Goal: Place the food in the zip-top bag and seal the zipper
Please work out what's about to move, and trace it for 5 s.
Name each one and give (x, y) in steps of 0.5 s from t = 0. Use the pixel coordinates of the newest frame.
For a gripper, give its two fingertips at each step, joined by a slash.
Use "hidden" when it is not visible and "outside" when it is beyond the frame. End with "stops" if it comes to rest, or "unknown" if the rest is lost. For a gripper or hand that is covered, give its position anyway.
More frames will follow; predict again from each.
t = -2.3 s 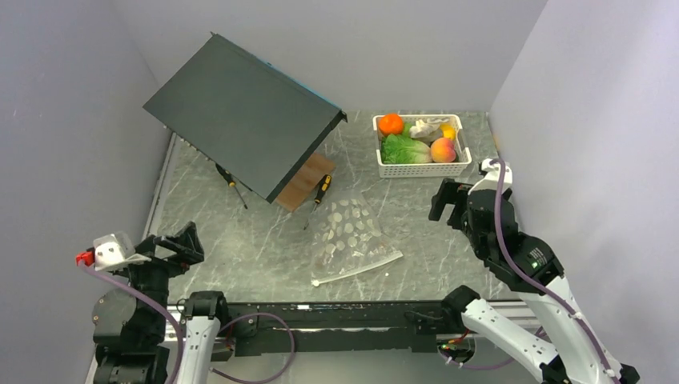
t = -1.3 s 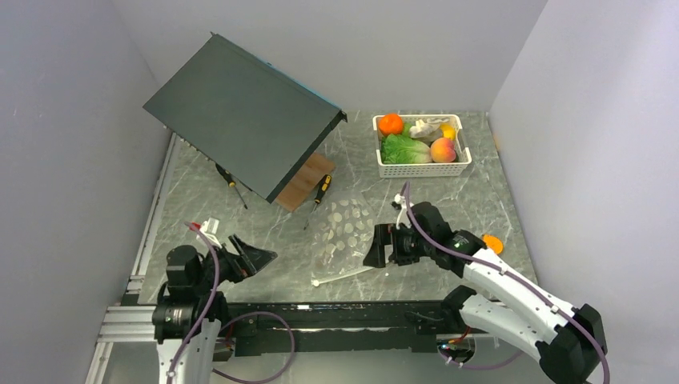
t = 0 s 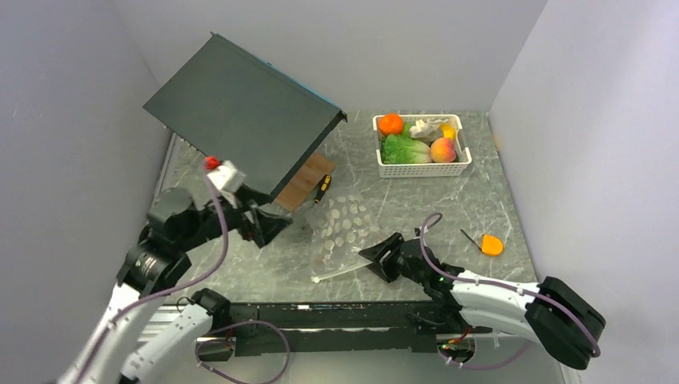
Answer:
clear dotted zip-top bag: (347, 236) (347, 234) (348, 236) (347, 241) (347, 244) (342, 239) (338, 237) (347, 239) (349, 241) (346, 245) (333, 250)
robot's left gripper: (272, 197)/(292, 217) (331, 209)/(353, 240) (347, 234)/(362, 250) (346, 243)/(362, 259) (352, 248)/(353, 248) (333, 236)/(333, 236) (340, 230)/(340, 230) (352, 236)/(352, 236) (356, 238)/(356, 238) (346, 232)/(353, 233) (322, 232)/(322, 232)
robot's right gripper: (360, 251)/(367, 263) (362, 249)/(362, 249) (364, 249)/(364, 249) (363, 242)/(363, 242) (361, 243)/(361, 243) (373, 225)/(396, 230) (360, 218)/(379, 224) (367, 232)/(383, 235) (367, 240)/(367, 240) (357, 239)/(358, 239) (355, 250)/(355, 250)

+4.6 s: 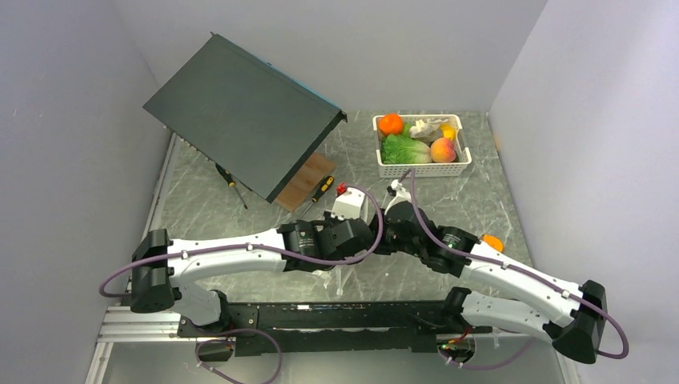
clear dotted zip-top bag: (345, 246) (328, 251) (317, 260) (318, 261) (323, 260) (325, 260) (325, 260) (325, 259) (328, 252) stops
peach: (443, 151) (443, 151) (443, 151) hidden (443, 151) (442, 151) (431, 146) (389, 173) (370, 207) (352, 227) (351, 233)
robot's left gripper: (347, 233)/(347, 233) (319, 237)/(319, 237) (319, 246)/(319, 246) (324, 242)/(324, 242) (332, 244)/(332, 244) (333, 244)/(333, 244) (333, 244)/(333, 244) (334, 244)/(334, 244) (335, 237)/(335, 237) stops
robot's right gripper: (357, 240)/(357, 240) (352, 251)/(352, 250) (351, 229)/(377, 223) (409, 164)/(440, 174) (431, 150)/(459, 159) (429, 148)/(456, 152) (429, 144)/(445, 146) (380, 173)/(397, 173) (363, 210)/(372, 204) (343, 234)/(350, 225) (343, 235)/(355, 227)

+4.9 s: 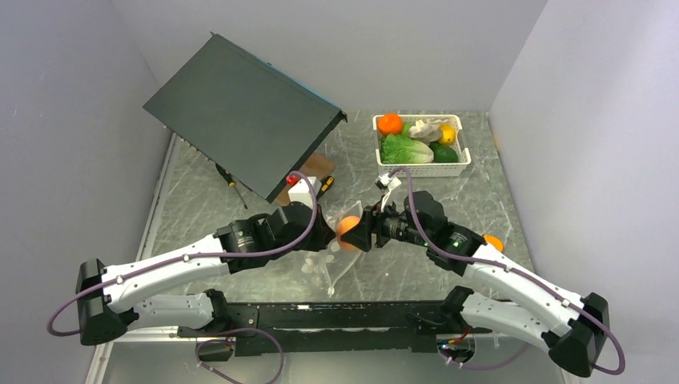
clear dotted zip-top bag: (332, 252) (336, 249) (339, 245) (340, 241) (330, 236) (320, 233) (318, 234) (318, 234) (318, 234) (323, 237) (326, 238)
peach: (351, 232) (349, 241) (339, 246) (330, 247) (325, 243) (317, 243) (315, 244) (315, 245) (315, 245) (319, 246) (321, 248)
robot's left gripper: (334, 234)/(334, 234) (341, 228)/(341, 228) (335, 231)/(335, 231) (332, 229)/(332, 229) (321, 217)/(321, 217) (311, 222)/(311, 222) (312, 223)/(312, 223) (314, 225)/(314, 225) (316, 226)/(316, 226) (321, 228)/(321, 228) (326, 229)/(326, 229)
robot's right gripper: (343, 236)/(355, 227) (337, 244)/(350, 236) (345, 233)/(367, 222) (357, 230)/(372, 226) (349, 211)/(352, 210) (339, 195)/(360, 187) (399, 142)/(421, 147) (422, 133)/(446, 146) (434, 121)/(455, 135) (428, 120)/(441, 130) (424, 121)/(440, 134)

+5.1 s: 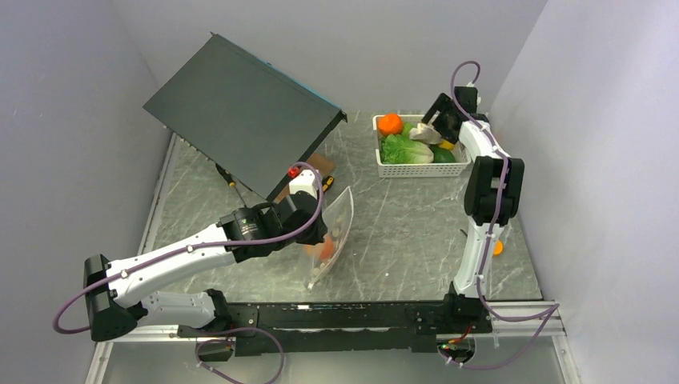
white oyster mushroom: (426, 133) (428, 132) (428, 131) (429, 126) (435, 113) (417, 134) (379, 173) (348, 213) (340, 222) (350, 230) (350, 223)
robot's right gripper: (424, 122)/(442, 136) (423, 129)/(440, 147) (422, 129)/(431, 143) (427, 131)/(429, 134) (439, 116)/(441, 119) (416, 135)/(419, 137) (382, 186)/(384, 185) (345, 226)/(346, 223) (339, 224)/(340, 221) (357, 231)/(359, 228) (351, 223)/(355, 221)

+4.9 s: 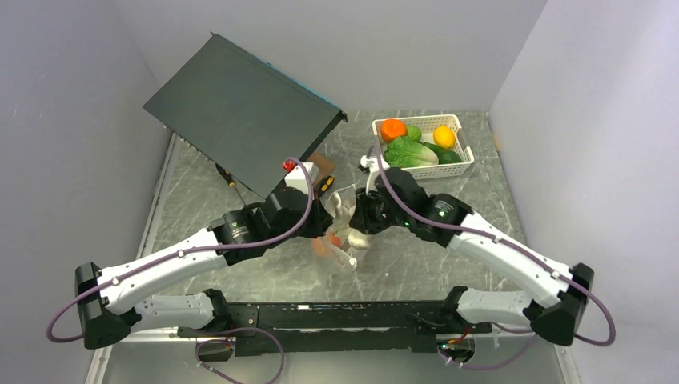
clear dotted zip-top bag: (336, 233) (335, 234) (336, 236) (345, 241) (349, 242) (343, 234) (342, 236) (334, 242) stops
peach: (326, 244) (317, 248) (316, 248) (330, 245) (336, 245) (338, 235) (333, 240) (322, 244) (318, 244) stops
white oyster mushroom: (350, 223) (347, 222) (349, 225) (348, 238) (350, 240) (346, 235) (344, 239) (335, 243) stops
robot's right gripper: (351, 223)/(355, 221) (347, 222)/(355, 221) (348, 223)/(355, 221) (339, 214)/(363, 207) (361, 221)/(380, 216) (358, 216)/(358, 216) (357, 224)/(358, 224) (352, 185)/(373, 180) (383, 130)/(414, 133) (384, 119)/(411, 121) (379, 125)/(405, 125)

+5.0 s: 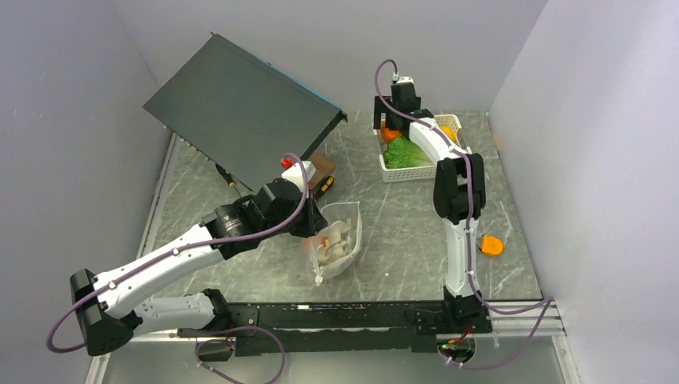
clear dotted zip-top bag: (333, 242) (332, 241) (333, 241) (335, 243) (344, 244) (352, 247) (349, 249) (348, 246) (347, 243) (347, 241) (340, 239)
peach: (315, 244) (315, 243) (315, 243) (315, 242) (330, 242) (349, 246) (348, 246) hidden hidden hidden hidden
white oyster mushroom: (334, 242) (334, 242) (334, 242) (336, 244) (347, 247) (356, 255) (350, 259) (347, 258) (348, 257) (348, 256) (346, 251)
small orange pumpkin: (394, 130) (396, 126) (390, 139) (382, 175) (377, 202) (367, 216) (356, 224) (352, 233) (352, 239) (353, 241) (336, 252)
robot's left gripper: (326, 222)/(326, 222) (325, 221)/(325, 221) (323, 221)/(323, 221) (327, 223)/(327, 223) (343, 222)/(343, 222) (345, 224)/(345, 224) (339, 227)/(339, 227) (338, 225)/(338, 225) (335, 223)/(335, 223) (335, 222)/(335, 222) (333, 208)/(333, 208)
robot's right gripper: (379, 124)/(405, 125) (381, 130)/(402, 130) (386, 113)/(410, 115) (357, 191)/(379, 185) (366, 213)/(381, 197) (360, 220)/(373, 204) (348, 228)/(363, 212) (334, 236)/(354, 219) (342, 225)/(368, 211) (366, 222)/(380, 218) (351, 206)/(352, 206)

